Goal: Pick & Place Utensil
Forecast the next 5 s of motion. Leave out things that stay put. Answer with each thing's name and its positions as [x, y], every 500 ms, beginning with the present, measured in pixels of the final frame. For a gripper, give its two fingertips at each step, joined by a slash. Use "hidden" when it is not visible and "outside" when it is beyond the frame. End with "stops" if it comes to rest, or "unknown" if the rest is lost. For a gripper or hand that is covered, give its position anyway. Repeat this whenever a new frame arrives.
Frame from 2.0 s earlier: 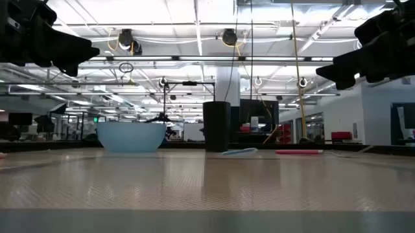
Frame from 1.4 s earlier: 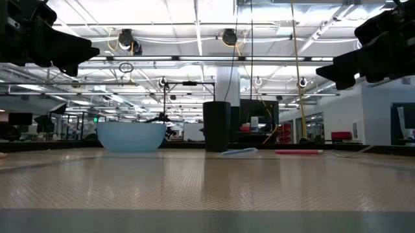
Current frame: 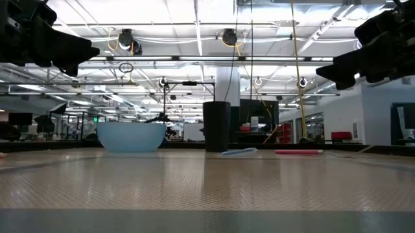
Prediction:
robot's left gripper: [97, 51]/[89, 44] [97, 51]/[89, 44] [98, 48]/[90, 41] outside [95, 12]/outside [99, 28]/[96, 14] [100, 31]/[97, 18] [113, 43]/[111, 29] [121, 31]/[121, 30] [121, 50]/[121, 41] [133, 73]/[133, 68]
robot's right gripper: [336, 75]/[320, 83] [334, 65]/[319, 78] [315, 44]/[311, 67] [312, 51]/[313, 71] [312, 55]/[311, 75] [315, 46]/[311, 69] [314, 52]/[313, 57] [315, 38]/[314, 43] [315, 38]/[313, 43] [313, 31]/[310, 41] [306, 1]/[303, 11]

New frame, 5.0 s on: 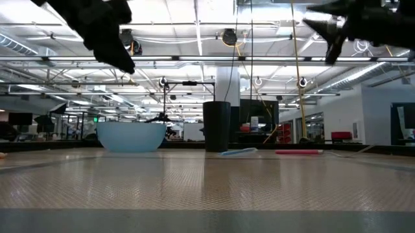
light blue bowl: [131, 137] [131, 137] [131, 137] [131, 137] [131, 137] [131, 137] [131, 137] [126, 136] [120, 136] [117, 125] [117, 103]
robot's left gripper: [133, 73]/[133, 68] [136, 79]/[138, 74] [119, 92]/[120, 88] [120, 93]/[122, 88] [119, 112]/[118, 112] [122, 125]/[121, 126] [118, 135]/[117, 136] [118, 135]/[118, 136] [117, 136]/[117, 136] [117, 124]/[117, 124] [119, 94]/[119, 94]
robot's right gripper: [306, 1]/[303, 11] outside/[280, 8] [265, 6]/[263, 14] [271, 34]/[270, 40] [265, 26]/[264, 32] [265, 37]/[263, 43] [264, 41]/[263, 47] stops

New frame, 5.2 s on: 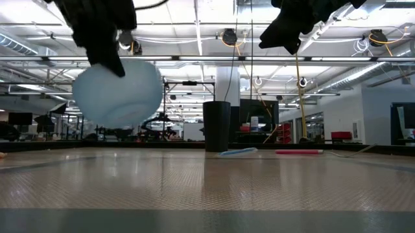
light blue bowl: [117, 94] [130, 67] [142, 74] [147, 94] [145, 100] [148, 97] [151, 100] [154, 107] [156, 113] [163, 127] [163, 127]
robot's left gripper: [123, 73]/[123, 73] [133, 34]/[133, 34] [162, 26]/[162, 26] [165, 61]/[165, 60] [173, 68]/[174, 67] [168, 60]/[169, 54] [163, 69]/[163, 65] [143, 111]/[142, 106] [132, 124]/[129, 113] [142, 133]/[141, 119] [149, 124]/[150, 105]
robot's right gripper: [262, 39]/[262, 45] [265, 35]/[263, 42] [277, 22]/[274, 30] [303, 7]/[298, 16] [312, 6]/[306, 15] [313, 8]/[307, 16] [316, 11]/[310, 19] stops

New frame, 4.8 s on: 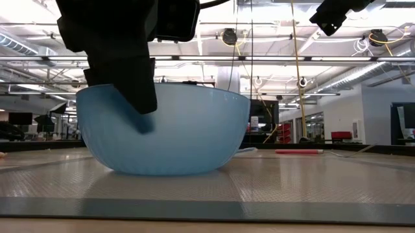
robot's left gripper: [147, 126]/[147, 109] [152, 125]/[155, 98] [148, 122]/[154, 92] [171, 43]/[178, 15] [138, 12]/outside [89, 45]/[88, 43] [53, 71]/[55, 67] [32, 84]/[39, 78] outside/[6, 100] outside outside
robot's right gripper: [316, 11]/[310, 20] [316, 11]/[310, 20] [316, 12]/[310, 20] [316, 23]/[311, 31] [307, 6]/[302, 16] outside/[276, 5] [276, 23]/[277, 32] [296, 73]/[298, 77] [292, 71]/[294, 75] [288, 66]/[290, 71] [283, 61]/[284, 66]

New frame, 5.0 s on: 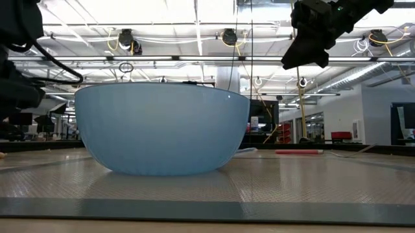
wooden-handled metal spoon: [1, 155] hidden hidden hidden hidden [13, 138] [27, 124] [51, 155] stops
robot's left gripper: outside outside outside outside outside [28, 144]/[33, 143] [63, 119]/[67, 117] [89, 89]/[91, 88] [79, 120]/[83, 114] [61, 159]/[64, 157] [61, 164]/[62, 164]
robot's right gripper: [283, 61]/[284, 66] [282, 60]/[284, 65] [282, 60]/[284, 65] [282, 60]/[284, 65] [279, 57]/[281, 62] [279, 57]/[281, 62] [279, 57]/[281, 62] [278, 55]/[279, 60] [275, 52]/[277, 57] [276, 52]/[278, 58] [279, 65]/[281, 71]

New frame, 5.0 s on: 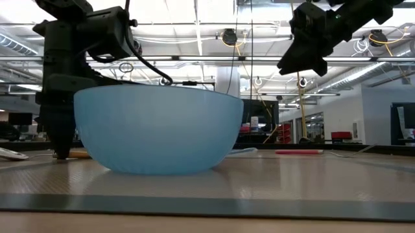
robot's left gripper: [61, 164]/[62, 164] [65, 158]/[66, 158] [71, 153]/[71, 153] [69, 153]/[72, 152] [72, 153]/[74, 152] [74, 152]/[77, 150] [85, 142]/[88, 139] [87, 145]/[91, 141] [80, 153]/[84, 150] [83, 152]/[87, 149] [85, 152]/[88, 150]

